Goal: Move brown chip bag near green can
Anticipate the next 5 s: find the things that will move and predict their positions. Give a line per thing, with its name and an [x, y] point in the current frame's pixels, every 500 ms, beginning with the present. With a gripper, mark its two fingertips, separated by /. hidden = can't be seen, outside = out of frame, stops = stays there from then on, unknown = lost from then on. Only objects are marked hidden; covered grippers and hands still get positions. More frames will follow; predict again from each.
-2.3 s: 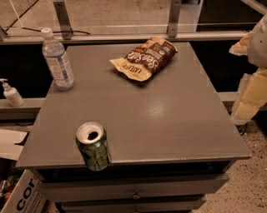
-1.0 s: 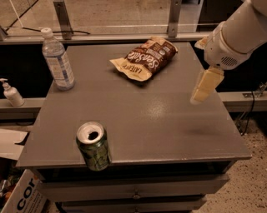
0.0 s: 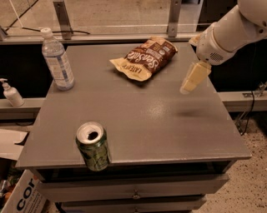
brown chip bag: [146, 59] [146, 59] [146, 59] [146, 59] [144, 57] [146, 55] [153, 51] [162, 50] [167, 57] [170, 66] [169, 66]
robot gripper: [189, 42]/[183, 92] [182, 40]/[174, 84] [174, 38]/[165, 77] [165, 37]/[156, 72] [157, 42]/[150, 72] [156, 52]/[153, 66] [163, 52]/[162, 57] [173, 47]/[172, 51] [181, 51]/[180, 55] [185, 57]/[184, 62] [185, 57]/[184, 62]

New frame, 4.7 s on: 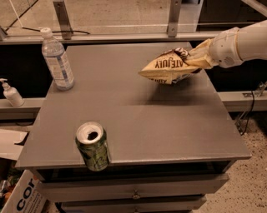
brown chip bag: [170, 66] [170, 68] [172, 73] [175, 85] [179, 98] [174, 114] [166, 128] [158, 133] [150, 139] [151, 138] [154, 139]
robot gripper: [186, 57]/[184, 62] [185, 58]/[184, 63] [187, 62]/[185, 68] [191, 72]/[190, 78] [196, 82]/[195, 89] [192, 97]/[190, 104] [184, 109]/[181, 116] [177, 116]/[175, 124] [170, 123]/[169, 131] [170, 123]/[168, 131] [169, 115]/[172, 135]

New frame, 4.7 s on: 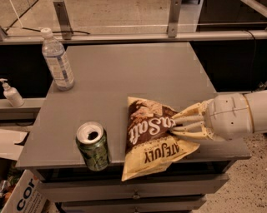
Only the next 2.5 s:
brown chip bag: [154, 137] [154, 140] [153, 142] stops
robot gripper: [172, 121]/[170, 129] [168, 112]/[173, 137] [172, 99]/[180, 145] [181, 84]/[189, 154] [194, 71]/[199, 145] [209, 59]/[211, 127]

